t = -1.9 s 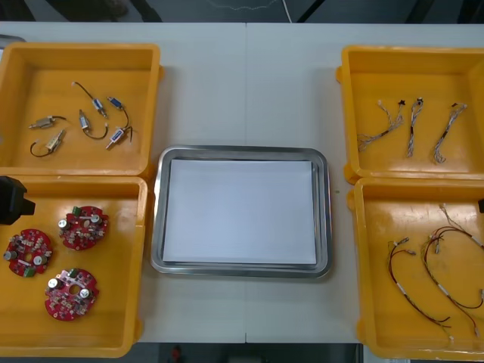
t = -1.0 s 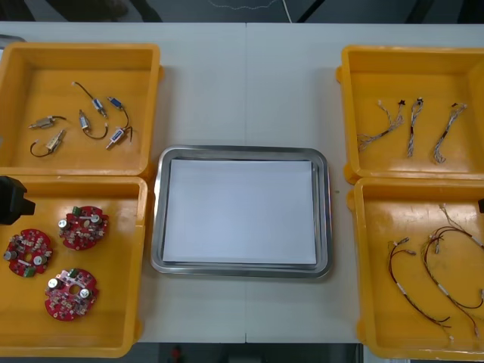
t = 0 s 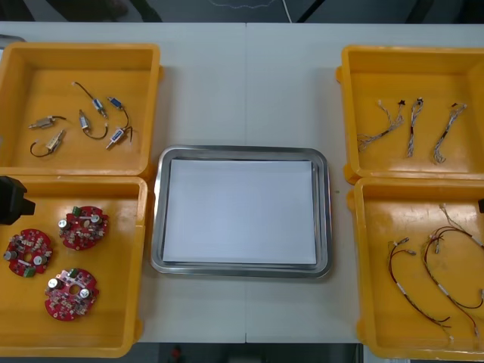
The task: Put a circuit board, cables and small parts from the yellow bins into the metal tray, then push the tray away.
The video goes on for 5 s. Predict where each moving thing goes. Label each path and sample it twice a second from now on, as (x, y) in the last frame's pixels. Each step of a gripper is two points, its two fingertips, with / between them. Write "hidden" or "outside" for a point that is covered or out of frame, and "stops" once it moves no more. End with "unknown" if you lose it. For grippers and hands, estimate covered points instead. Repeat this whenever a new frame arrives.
left gripper: (34, 208)/(17, 206) (34, 208)/(17, 206) (34, 208)/(17, 206) (34, 211)/(16, 208) (33, 226)/(15, 222) (36, 236)/(17, 233) (49, 246)/(28, 244) (56, 253)/(34, 251) (63, 257)/(39, 255) (58, 259)/(42, 256) (48, 260)/(35, 258)
right gripper: (479, 206)/(482, 208) (479, 206)/(482, 208) (479, 206)/(482, 208) (479, 206)/(482, 208) outside outside outside (469, 249)/(482, 257) (465, 250)/(482, 262) (459, 249)/(477, 263) (466, 245)/(477, 252)

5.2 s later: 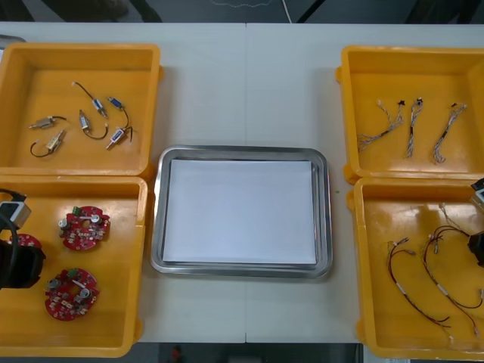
round red circuit board: (20, 257) (14, 233) (72, 211) (129, 202) (163, 209) hidden hidden hidden hidden hidden (194, 237)
red and black cable: (474, 247) (476, 245) (480, 225) (482, 212) (482, 208) (472, 204) (450, 201) (445, 200) (421, 197) (369, 192) (321, 191)
left gripper: (44, 261)/(32, 259) (39, 238)/(26, 234) (98, 218)/(86, 213) (157, 211)/(145, 206) (199, 226)/(188, 220) (214, 239)/(202, 233) (220, 249)/(208, 242) (221, 245)/(204, 235) (206, 223)/(185, 214) (164, 175)/(143, 169) (120, 133)/(97, 130)
right gripper: (469, 244)/(476, 248) (476, 240)/(482, 245) outside outside outside outside (467, 197)/(471, 201) (459, 193)/(464, 198) (432, 188)/(436, 194) (377, 181)/(380, 187) (324, 178)/(326, 185)

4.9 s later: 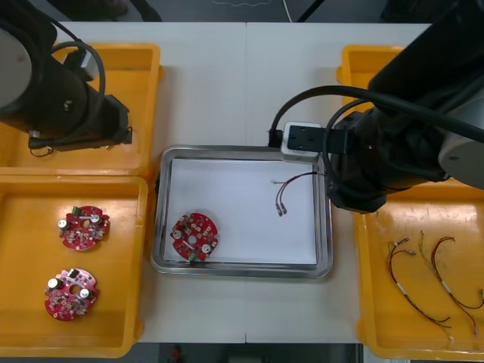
red and black cable: (327, 188) (293, 201) (275, 224) (273, 230) (271, 237) (271, 238) (271, 236) stops
small metal solenoid with wire: hidden (47, 123) (47, 123) (47, 123) (47, 123) (47, 123) (47, 123) (47, 122) (45, 120) (43, 119) (55, 112)
left gripper: (131, 137)/(110, 133) (76, 115)/(45, 119) (52, 113)/(18, 119) (50, 115)/(23, 119) (48, 116)/(28, 119) (51, 119)/(34, 123) (57, 123)/(41, 128) (60, 126)/(46, 131) (51, 123)/(41, 126) (47, 122)/(38, 124) (59, 115)/(51, 117)
right gripper: (333, 175)/(334, 182) (291, 187)/(292, 194) (272, 209)/(272, 216) (270, 216)/(270, 223) (268, 223)/(268, 230) (269, 223)/(269, 233) (274, 218)/(272, 233) (283, 205)/(283, 224) (314, 160)/(324, 175) (373, 121)/(397, 137) (424, 108)/(447, 123)

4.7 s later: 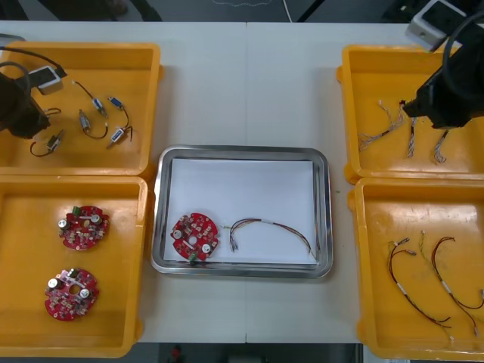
small metal solenoid with wire: (42, 119) (63, 108) (84, 97) hidden hidden hidden hidden hidden hidden (180, 176) (180, 176)
white twisted cable: (449, 132) (449, 132) (449, 132) (449, 132) (449, 132) (449, 132) (449, 132) (449, 134) (452, 115) (455, 92) (426, 67)
left gripper: (46, 122)/(38, 124) (67, 111)/(59, 113) (89, 100)/(80, 102) (152, 130)/(143, 131) (175, 164)/(167, 163) (184, 175)/(176, 173) (186, 179)/(176, 175) (195, 178)/(179, 172) (160, 161)/(143, 157) (113, 140)/(96, 139) (77, 135)/(61, 134)
right gripper: (404, 108)/(434, 126) (438, 108)/(456, 122) (473, 108)/(479, 118) (469, 115)/(482, 124) (456, 112)/(482, 123) (441, 124)/(467, 136) (432, 135)/(457, 148) (438, 141)/(450, 146) (444, 121)/(453, 123) (449, 95)/(457, 94) (424, 72)/(431, 70)

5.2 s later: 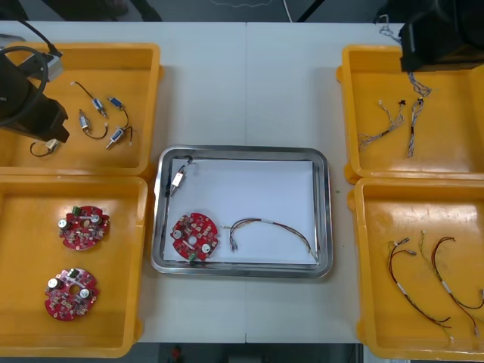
white twisted cable: (405, 57) (327, 90) (281, 150) (272, 179) stops
small metal solenoid with curved wire: (50, 144) (50, 144) (50, 144) (50, 144) (49, 142) (34, 137) (43, 130) (93, 127) hidden hidden hidden
left gripper: (67, 137)/(50, 135) (55, 136)/(36, 136) (53, 132)/(35, 135) (64, 142)/(47, 142) (62, 142)/(51, 139) (47, 136)/(38, 132) (57, 129)/(48, 125) (108, 123)/(98, 119) (155, 136)/(146, 133) (185, 160)/(176, 157) (209, 179)/(199, 176)
right gripper: (405, 64)/(412, 61) (337, 98)/(340, 92) (294, 157)/(296, 150) (282, 182)/(282, 176) (282, 186)/(283, 180) (283, 189)/(285, 176) (288, 181)/(292, 164) (310, 155)/(322, 159) outside outside outside

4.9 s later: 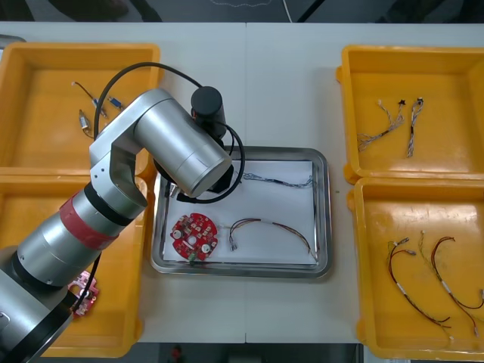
round red circuit board: (194, 237) (194, 237) (194, 237) (194, 237) (194, 237) (194, 237) (194, 237) (194, 237) (194, 237) (194, 237) (195, 222)
red and black cable: (271, 234) (271, 234) (271, 234) (271, 234) (271, 234) (271, 234) (271, 234) (271, 234) (271, 234) (271, 234) (271, 218)
small metal solenoid with wire: (180, 176) (180, 176) (180, 176) (180, 176) (180, 176) (180, 176) (180, 176) (180, 176) (180, 176) (180, 176) (179, 164)
white twisted cable: (273, 180) (273, 180) (273, 180) (273, 180) (273, 180) (273, 180) (273, 180) (273, 180) (273, 180) (273, 180) (271, 166)
small metal solenoid with curved wire: hidden hidden hidden (198, 185) (198, 185) (198, 185) (198, 185) (198, 185) (198, 185) (198, 185) (197, 171)
metal tray with white liner: (242, 212) (242, 212) (242, 212) (242, 212) (242, 212) (242, 212) (242, 212) (242, 212) (242, 212) (242, 212) (241, 195)
left gripper: (209, 179)/(200, 176) (211, 178)/(198, 173) (204, 172)/(188, 167) (158, 150)/(142, 148) (82, 148)/(64, 147) (34, 200)/(17, 197) (21, 219)/(5, 216) (26, 225)/(9, 222) stops
right gripper: outside outside outside (451, 231)/(472, 247) (386, 223)/(408, 240) (311, 238)/(327, 256) (261, 259)/(265, 278) (244, 263)/(244, 288) (239, 265)/(239, 286) (237, 267)/(237, 277) (238, 250)/(238, 260)

